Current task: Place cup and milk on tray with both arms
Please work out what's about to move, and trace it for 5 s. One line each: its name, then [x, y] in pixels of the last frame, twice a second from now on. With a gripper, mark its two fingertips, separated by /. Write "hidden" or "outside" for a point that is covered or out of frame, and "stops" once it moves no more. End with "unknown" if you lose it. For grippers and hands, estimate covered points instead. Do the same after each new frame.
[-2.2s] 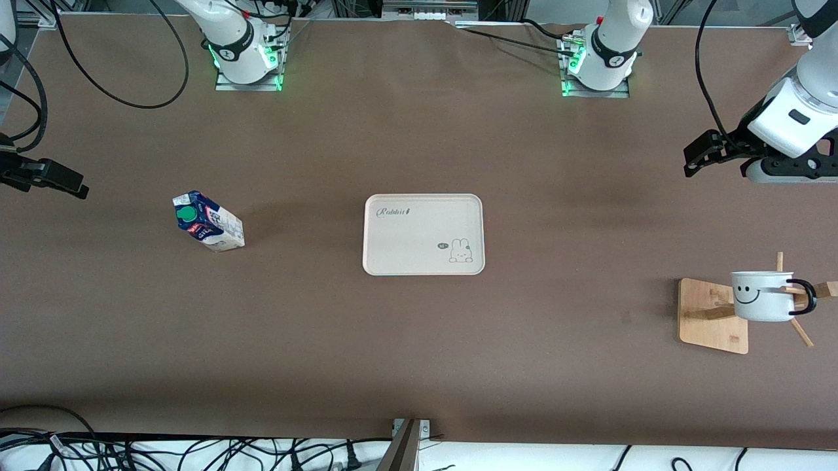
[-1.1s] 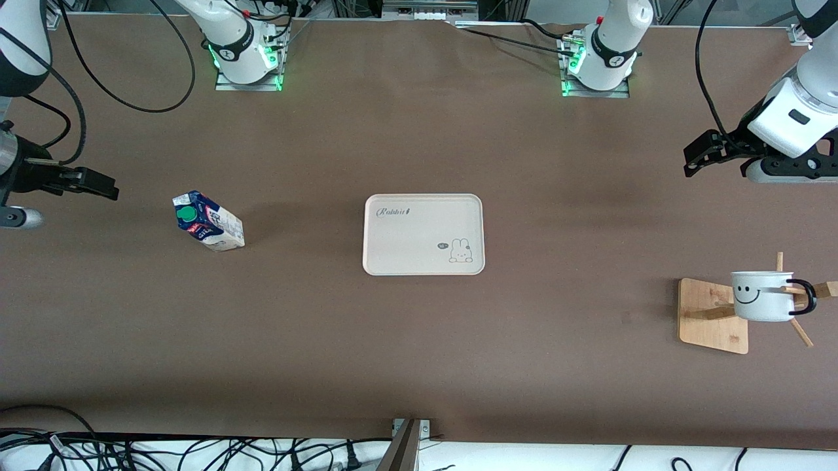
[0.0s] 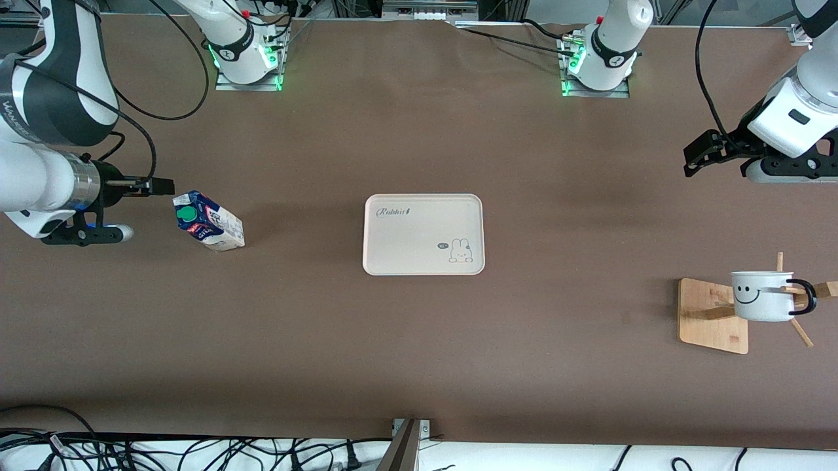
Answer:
blue and white milk carton: [209, 221] [209, 221] [209, 221] [209, 221] [209, 221] [209, 221] [209, 221] [209, 222] [206, 222] [224, 218] [259, 213]
robot's left gripper: [688, 173]/[740, 173] [688, 173]/[740, 173] [688, 173]/[740, 173] [687, 172]/[739, 172] [687, 171]/[739, 171] [688, 170]/[740, 170] [688, 170]/[740, 170] [689, 170]/[740, 170] [688, 166]/[739, 164] [687, 203]/[739, 201] [689, 240]/[736, 229]
robot's right gripper: [126, 190]/[171, 190] [137, 200]/[180, 200] [147, 208]/[188, 207] [154, 213]/[194, 210] [160, 215]/[199, 206] [169, 215]/[206, 207] [169, 214]/[205, 206] [179, 213]/[200, 208] [180, 213]/[198, 209] [163, 198]/[183, 193] [199, 181]/[218, 178]

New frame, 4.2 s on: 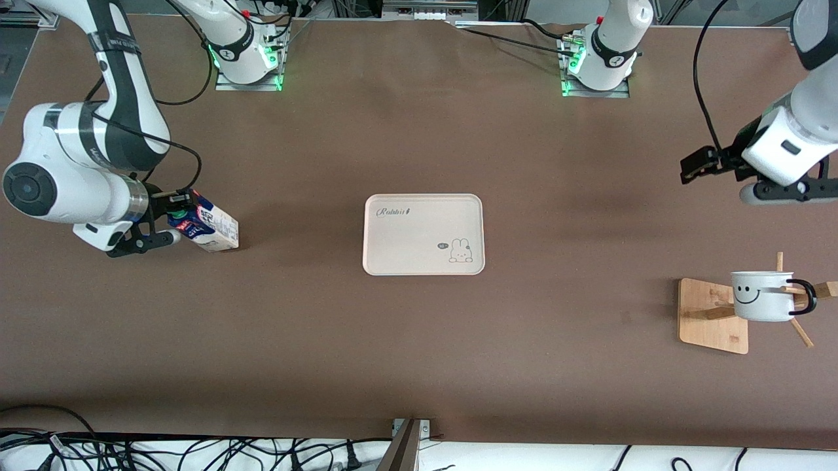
blue and white milk carton: [204, 221] [239, 216] [273, 211] [315, 206] [349, 208] [357, 223] [366, 234] [384, 223] stops
white smiley mug: [766, 296] [766, 296] [766, 296] [766, 296] [766, 296] [766, 296] [764, 294] [745, 265] [699, 246] [646, 237] [601, 240]
robot's left gripper: [685, 178]/[735, 176] [687, 215]/[738, 209] [703, 242]/[746, 229] [729, 268]/[766, 253] [727, 283]/[755, 266] [735, 282]/[742, 277] [736, 281]/[738, 280] [720, 251]/[722, 249] [685, 221]/[688, 220] [628, 205]/[631, 205] [569, 217]/[572, 217]
robot's right gripper: [174, 210]/[193, 206] [170, 187]/[189, 183] [227, 182]/[246, 180] [291, 180]/[310, 177] [327, 180]/[344, 175] [341, 199]/[357, 195] [349, 210]/[364, 208] [375, 193]/[390, 191] [372, 200]/[386, 199] [361, 202]/[393, 199] [358, 194]/[398, 191]

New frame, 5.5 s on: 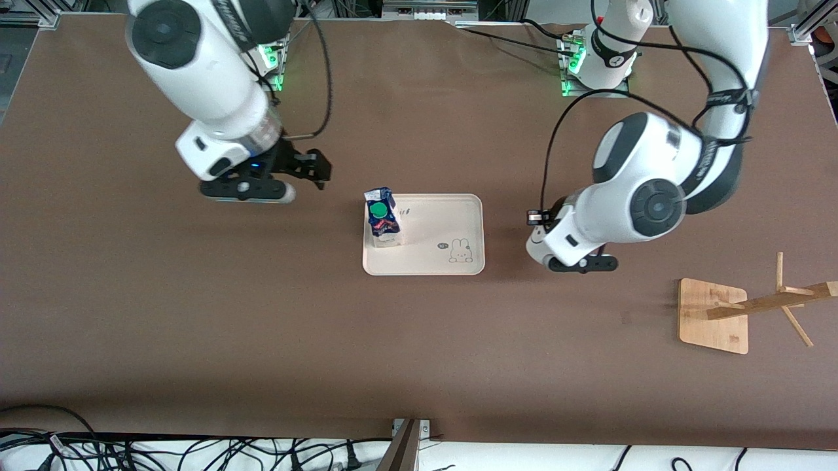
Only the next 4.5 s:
white smiley mug: [553, 243] hidden hidden hidden [452, 209] stops
robot's left gripper: [541, 219]/[544, 219] [464, 217]/[467, 216] [435, 209]/[438, 209] [431, 204]/[437, 202] [426, 215]/[454, 206] [482, 236]/[522, 222] [586, 225]/[635, 217] [677, 190]/[730, 195] [696, 177]/[752, 182] [696, 175]/[751, 177]
robot's right gripper: [272, 184]/[319, 186] [211, 193]/[261, 196] [127, 213]/[178, 216] [88, 211]/[139, 214] [74, 203]/[122, 209] [33, 193]/[83, 203] [40, 194]/[91, 202] [25, 178]/[77, 187] stops

